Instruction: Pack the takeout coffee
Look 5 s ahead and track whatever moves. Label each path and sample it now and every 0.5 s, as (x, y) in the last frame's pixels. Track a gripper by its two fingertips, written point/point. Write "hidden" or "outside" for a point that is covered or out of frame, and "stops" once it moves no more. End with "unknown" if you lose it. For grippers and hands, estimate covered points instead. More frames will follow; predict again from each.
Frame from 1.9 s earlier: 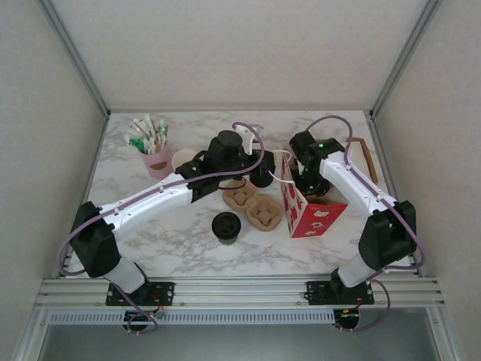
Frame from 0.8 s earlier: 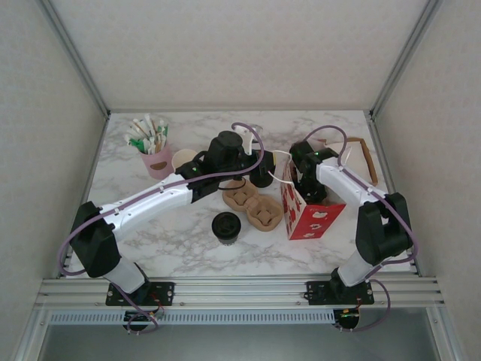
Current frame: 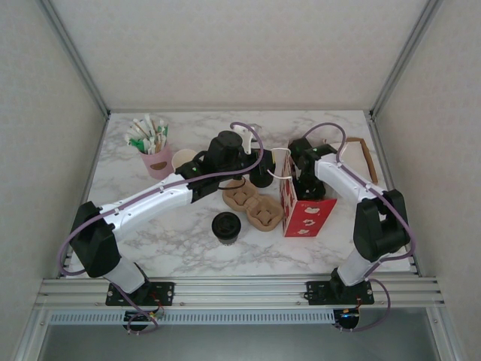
robot's left gripper: (272, 155)/(273, 155) (270, 153)/(271, 153) (267, 153)/(274, 152) (259, 147)/(279, 146) (239, 137)/(261, 140) (213, 159)/(236, 161) (183, 170)/(203, 166) (166, 178)/(185, 171) (161, 182)/(180, 175) (156, 183)/(176, 175) (155, 182)/(175, 175)
robot's right gripper: (295, 200)/(309, 199) (294, 188)/(309, 186) (296, 180)/(317, 178) (301, 171)/(331, 169) (310, 164)/(341, 168) (295, 165)/(321, 168) (253, 186)/(280, 178) (229, 201)/(255, 185) (219, 220)/(240, 204) (218, 233)/(236, 214) (220, 234)/(237, 214)

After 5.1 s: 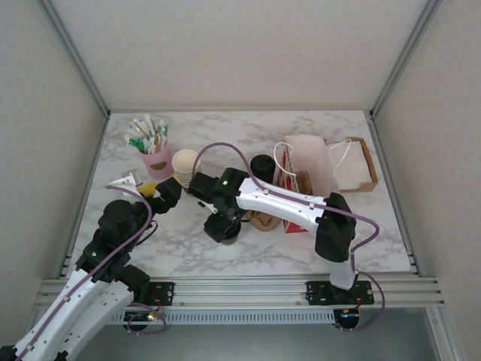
coffee cup with black lid: (226, 228) (226, 228) (226, 228) (226, 228) (227, 227) (228, 227) (230, 216) (247, 193) (280, 172) (310, 162) (316, 154)
robot's left gripper: (155, 182)/(175, 175) (155, 182)/(175, 175) (155, 182)/(175, 175) (155, 182)/(175, 176) (155, 182)/(175, 176) (155, 182)/(175, 176) (156, 178)/(177, 171) (165, 170)/(186, 164) (184, 162)/(204, 158) (208, 158)/(229, 157) (236, 145)/(255, 147)
robot's right gripper: (220, 234)/(237, 214) (220, 234)/(236, 215) (219, 233)/(235, 215) (219, 232)/(234, 216) (219, 233)/(234, 216) (220, 232)/(234, 216) (225, 220)/(241, 205) (245, 201)/(264, 185) (281, 181)/(303, 168) (310, 172)/(335, 162) (306, 157)/(332, 152)

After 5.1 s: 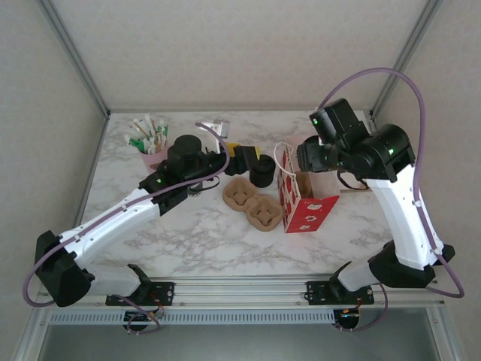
coffee cup with black lid: (316, 153) (316, 167) (314, 176) (313, 178) (311, 182) (310, 185) (312, 187) (313, 189) stops
robot's left gripper: (241, 146)/(258, 149) (258, 148)/(270, 152) (266, 152)/(271, 155) (267, 154)/(272, 156) (266, 154)/(275, 158) (278, 157)/(279, 157) stops
robot's right gripper: (307, 156)/(332, 152) (310, 166)/(334, 164) (307, 174)/(330, 172) (308, 175)/(330, 174) (304, 181)/(326, 180) (304, 185)/(326, 183) (306, 186)/(328, 184) (307, 191)/(328, 189) (309, 194)/(330, 192) (306, 195)/(327, 193) (305, 195)/(326, 193)

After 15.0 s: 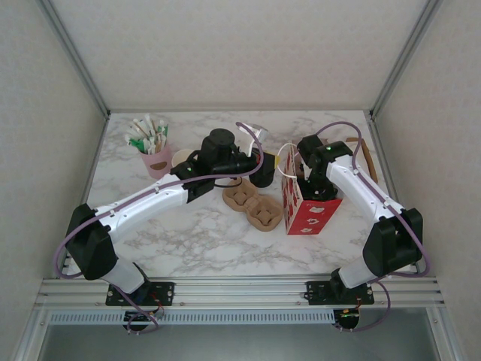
robot's left gripper: (278, 158)/(278, 159) (272, 155)/(284, 161) (269, 151)/(284, 159) (269, 151)/(284, 159) (269, 151)/(284, 159) (269, 151)/(284, 159) (270, 152)/(284, 159) (270, 152)/(283, 159) (270, 152)/(283, 159) (267, 150)/(282, 158) (261, 143)/(279, 152)
robot's right gripper: (299, 203)/(318, 202) (299, 203)/(318, 202) (298, 203)/(319, 202) (296, 202)/(320, 202) (295, 201)/(321, 200) (296, 199)/(322, 198) (299, 196)/(320, 196) (299, 196)/(321, 196) (300, 195)/(322, 195) (300, 193)/(323, 193) (301, 190)/(324, 189)

